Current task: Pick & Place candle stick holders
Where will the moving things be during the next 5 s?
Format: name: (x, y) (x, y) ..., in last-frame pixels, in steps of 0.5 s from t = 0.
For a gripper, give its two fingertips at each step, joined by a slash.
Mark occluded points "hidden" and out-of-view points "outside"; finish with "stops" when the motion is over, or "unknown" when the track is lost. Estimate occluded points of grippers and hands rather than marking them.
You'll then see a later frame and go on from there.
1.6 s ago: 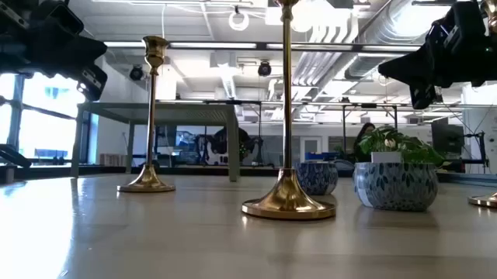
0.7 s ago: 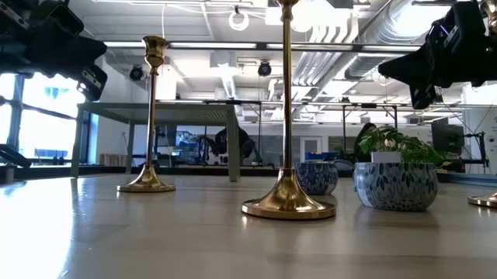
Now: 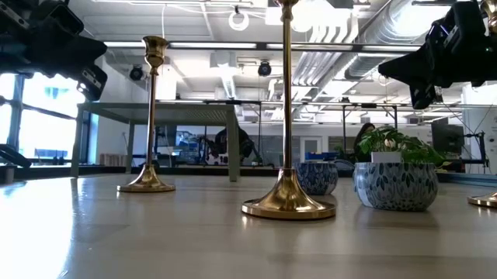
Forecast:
robot's left gripper: (101, 54)/(101, 54) (101, 54)/(101, 54) (101, 54)/(101, 54) (105, 56)/(105, 56) (101, 40)/(101, 40) (107, 19)/(107, 19) (110, 3)/(110, 2) (127, 16)/outside (145, 1)/outside (149, 20)/outside (143, 55)/(125, 37)
robot's right gripper: (379, 70)/(379, 70) (379, 70)/(379, 70) (379, 70)/(379, 70) (379, 70)/(379, 70) (380, 55)/(380, 55) (380, 41)/(379, 45) (386, 21)/(385, 38) (386, 18)/(385, 35) (381, 17)/(380, 33) (381, 15)/(380, 30) (382, 13)/(379, 28)

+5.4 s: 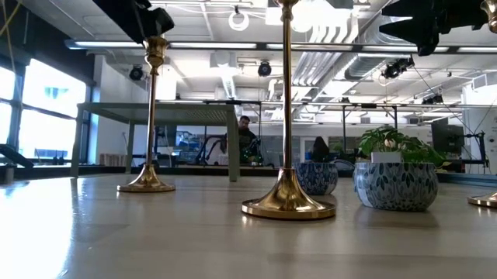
brass candlestick holder: (151, 115) (152, 116) (152, 116) (157, 118) (163, 121) stops
robot's left gripper: (156, 54)/(139, 42) (162, 57)/(146, 45) (164, 72)/(149, 64) (164, 71)/(156, 67) (159, 70)/(159, 70) (159, 70)/(157, 69) (146, 78)/(145, 76) (155, 80)/(151, 75) (177, 72)/(170, 68) (175, 74)/(166, 70) (174, 74)/(166, 70)

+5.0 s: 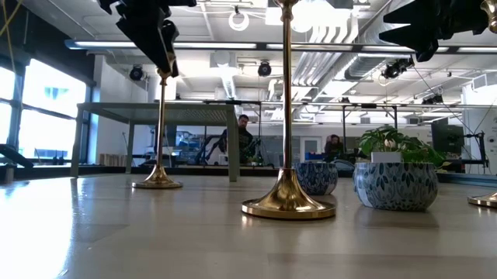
brass candlestick holder: (161, 122) (161, 121) (176, 77) (179, 33) (168, 9) (151, 24) (148, 48) (149, 61) (140, 77) (137, 81) (137, 81)
robot's left gripper: (173, 74)/(165, 70) (171, 74)/(166, 72) (177, 41)/(175, 35) outside outside outside (140, 22)/(146, 20) (145, 38)/(152, 36) (139, 56)/(145, 55) stops
robot's right gripper: (383, 21)/(379, 36) (383, 21)/(379, 36) (383, 14)/(378, 31) outside/(381, 1) outside/(381, 2) outside/(379, 12) outside/(378, 18) (382, 1)/(378, 18) stops

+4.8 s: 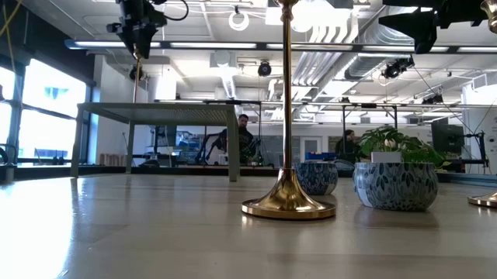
robot's left gripper: (138, 57)/(146, 56) (136, 53)/(144, 52) (138, 40)/(147, 39) outside outside outside outside outside outside outside outside
robot's right gripper: (383, 3)/(378, 20) (383, 4)/(378, 22) (383, 5)/(378, 22) (382, 6)/(378, 23) outside outside outside outside/(370, 17) (356, 5)/(353, 31) (350, 53)/(367, 72) (296, 87)/(327, 107)

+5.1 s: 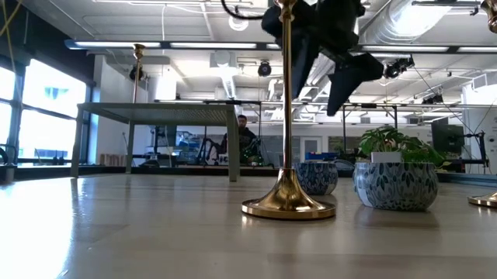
small blue patterned pot: (316, 178) (316, 178) (316, 178) (316, 178) (316, 178) (316, 178) (314, 178) (298, 179) (291, 179) (289, 179) (287, 180)
robot's right gripper: (297, 98)/(330, 116) (290, 114)/(326, 128) (292, 140)/(329, 150) (289, 150)/(326, 159) (290, 150)/(326, 159) (295, 174)/(330, 179) (289, 180)/(323, 184) (264, 171)/(298, 182) (265, 170)/(301, 183) (265, 169)/(299, 183) (261, 168)/(300, 183)

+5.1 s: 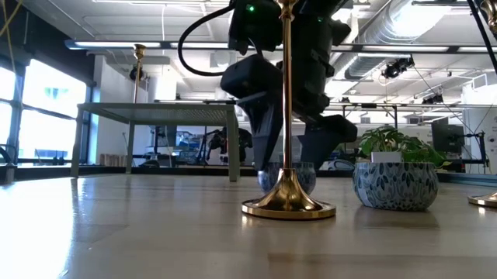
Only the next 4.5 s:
small blue patterned pot: (287, 180) (297, 180) (311, 180) (315, 180) (314, 145) (288, 70) (267, 49) (252, 42) (246, 23) (245, 9)
robot's right gripper: (262, 167)/(301, 183) (279, 173)/(317, 185) (291, 183)/(329, 189) (298, 195)/(331, 197) (301, 137)/(327, 139) (273, 49)/(289, 59) (251, 55)/(263, 65) (242, 44)/(250, 57) (242, 18)/(248, 35) outside/(246, 21)

